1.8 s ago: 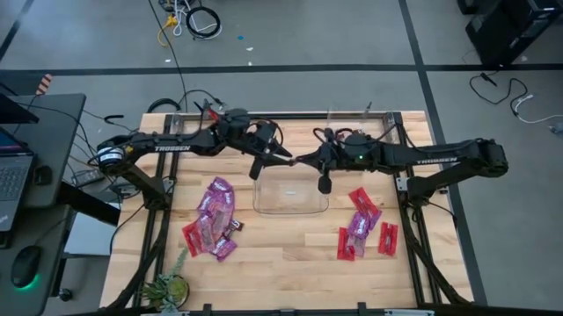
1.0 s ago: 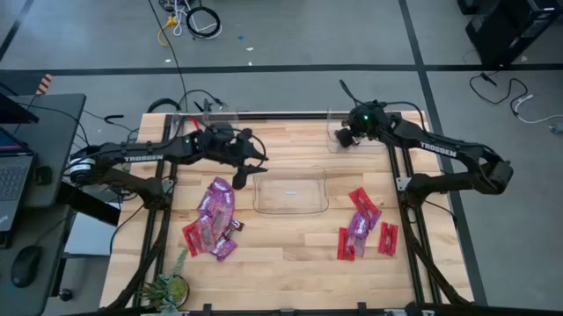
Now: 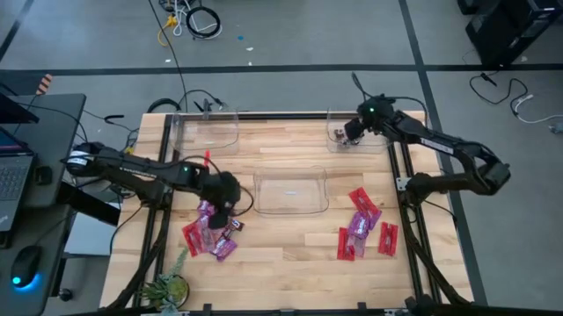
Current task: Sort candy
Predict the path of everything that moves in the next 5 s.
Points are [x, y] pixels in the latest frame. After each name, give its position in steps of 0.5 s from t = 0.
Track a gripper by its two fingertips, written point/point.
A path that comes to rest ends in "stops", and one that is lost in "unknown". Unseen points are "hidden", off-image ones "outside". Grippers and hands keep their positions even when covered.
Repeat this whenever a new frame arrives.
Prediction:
brown mini chocolate bar: [228, 232] hidden hidden hidden [267, 179] [271, 173] [277, 164] [284, 154] [292, 144] hidden hidden
robot's left gripper: [234, 205]/[233, 215] [226, 222]/[225, 232] [227, 229]/[226, 239] [225, 230]/[225, 231] [252, 193]/[252, 194] [280, 159]/[280, 160] [286, 155]/[286, 156] [287, 156]/[287, 157] [285, 149]/[287, 158] [277, 146]/[279, 156] [274, 151]/[275, 161]
robot's right gripper: [352, 121]/[364, 116] [348, 121]/[359, 114] [346, 123]/[358, 115] [347, 123]/[357, 116] [328, 135]/[335, 125] [298, 158]/[301, 145] [283, 156]/[287, 146] [282, 153]/[283, 152] [287, 150]/[287, 149] [318, 120]/[318, 119] [348, 125]/[349, 125]

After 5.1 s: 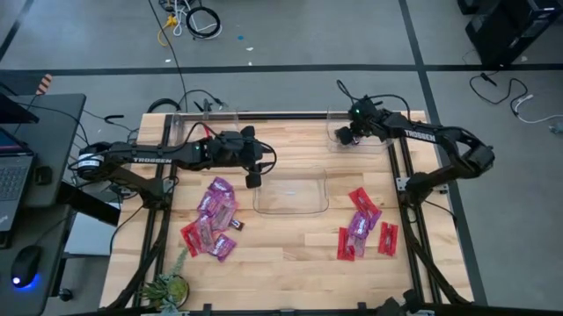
clear plastic container: [290, 190] [290, 190] [268, 192] [267, 188] [267, 188] [273, 184] [279, 180] [284, 176] stops
robot's left gripper: [273, 152]/[275, 162] [255, 175]/[255, 185] [244, 196]/[242, 206] [246, 192]/[244, 201] [232, 210]/[231, 211] [235, 204]/[235, 204] [242, 181]/[242, 181] [247, 162]/[248, 162] [243, 160]/[243, 160] [234, 209]/[234, 210] [232, 221]/[231, 228]
robot's right gripper: [352, 127]/[352, 127] [352, 130]/[358, 126] [352, 119]/[359, 113] [328, 135]/[332, 130] [292, 147]/[293, 146] [294, 145]/[294, 145] [308, 161]/[308, 161] [323, 169]/[323, 169] [332, 170]/[332, 170] [335, 149]/[335, 149] [334, 150]/[334, 150]

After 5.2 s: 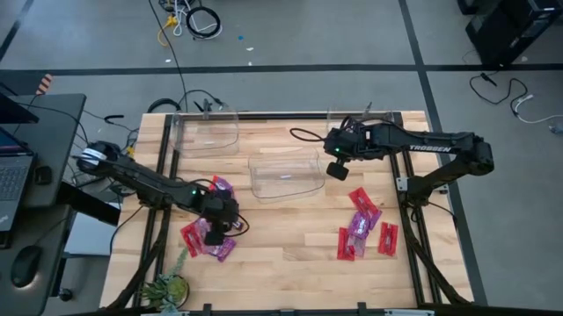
brown mini chocolate bar: [236, 225] [241, 215] [246, 206] [257, 184] [266, 169] [270, 166] [270, 165] [271, 163] [272, 161] hidden hidden
robot's left gripper: [231, 221]/[230, 229] [231, 220]/[231, 221] [238, 208]/[238, 208] [255, 179]/[255, 179] [268, 164]/[268, 164] [271, 165]/[271, 165] [271, 163]/[271, 163] stops
robot's right gripper: [335, 151]/[335, 151] [334, 150]/[334, 150] [334, 149]/[334, 149] [315, 143]/[315, 143] [287, 164]/[288, 156] [276, 170]/[276, 161] [275, 172]/[275, 166] [275, 168]/[275, 168] [278, 158]/[278, 158] [301, 132]/[301, 132] [345, 125]/[345, 124]

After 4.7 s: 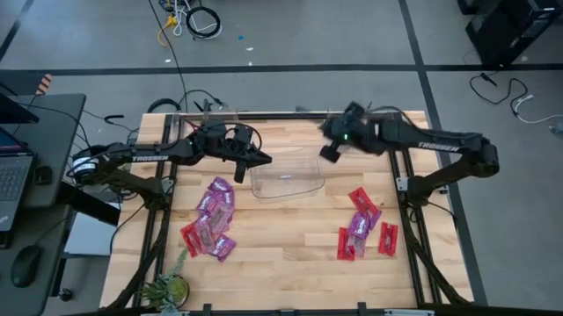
red and pink candy packet: [363, 203] [363, 203] [363, 203] [363, 203] [363, 203] [363, 203] [362, 202] [345, 179] hidden hidden hidden
robot's left gripper: [272, 159]/[272, 161] [271, 160]/[271, 163] [270, 163]/[270, 165] [271, 169]/[270, 171] [271, 177]/[271, 178] [271, 176]/[270, 177] [270, 174]/[270, 175] [271, 171]/[271, 172] [274, 167]/[274, 168] [267, 173]/[267, 173] [264, 175]/[264, 176]
robot's right gripper: [326, 127]/[326, 127] [352, 125]/[352, 125] [357, 132]/[358, 132] [349, 135]/[354, 130] [345, 188]/[352, 180] [355, 201]/[364, 193] [355, 200]/[358, 198] [334, 178]/[334, 177] [302, 158]/[302, 157] [296, 160]/[296, 160] [295, 166]/[297, 159]

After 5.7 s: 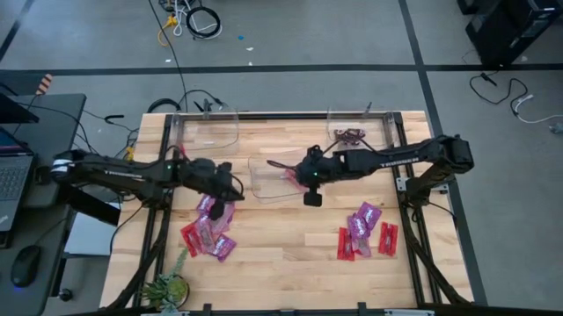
pink candy packet: [220, 217] hidden hidden hidden hidden hidden [274, 173] [275, 181] stops
robot's left gripper: [244, 199]/[244, 199] [223, 209]/[224, 211] [218, 210]/[223, 218] [219, 211]/[222, 216] [229, 194]/[229, 195] [260, 170]/[260, 171] [272, 172]/[272, 174] [272, 173]/[272, 180] [277, 177]/[277, 177] [264, 177]/[264, 177] [259, 180]/[259, 180]
robot's right gripper: [298, 181]/[298, 180] [298, 183]/[298, 179] [298, 183]/[299, 179] [298, 183]/[299, 179] [306, 173]/[307, 169] [320, 165]/[321, 160] [320, 165]/[321, 161] [321, 165]/[322, 161] [330, 184]/[332, 179] [336, 226]/[336, 220] [353, 253]/[354, 245]

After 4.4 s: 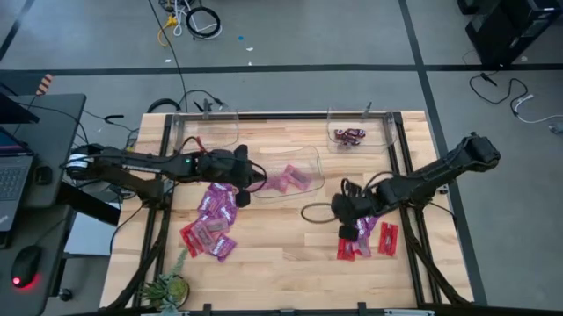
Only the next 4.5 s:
pink candy packet: [361, 242] hidden hidden hidden hidden hidden hidden [313, 206] [300, 185] [291, 169]
purple candy packet: [358, 226] hidden hidden [353, 225] [352, 224] [351, 223] [348, 221] [344, 220] [341, 218] [340, 217]
robot's right gripper: [335, 217]/[336, 213] [351, 251]/[351, 243] [356, 258]/[358, 250] [360, 253]/[360, 253] [356, 245]/[356, 243] [359, 247]/[360, 238] [358, 239]/[358, 239] [336, 234]/[336, 234] [296, 179]/[296, 179] [296, 168]/[296, 167]

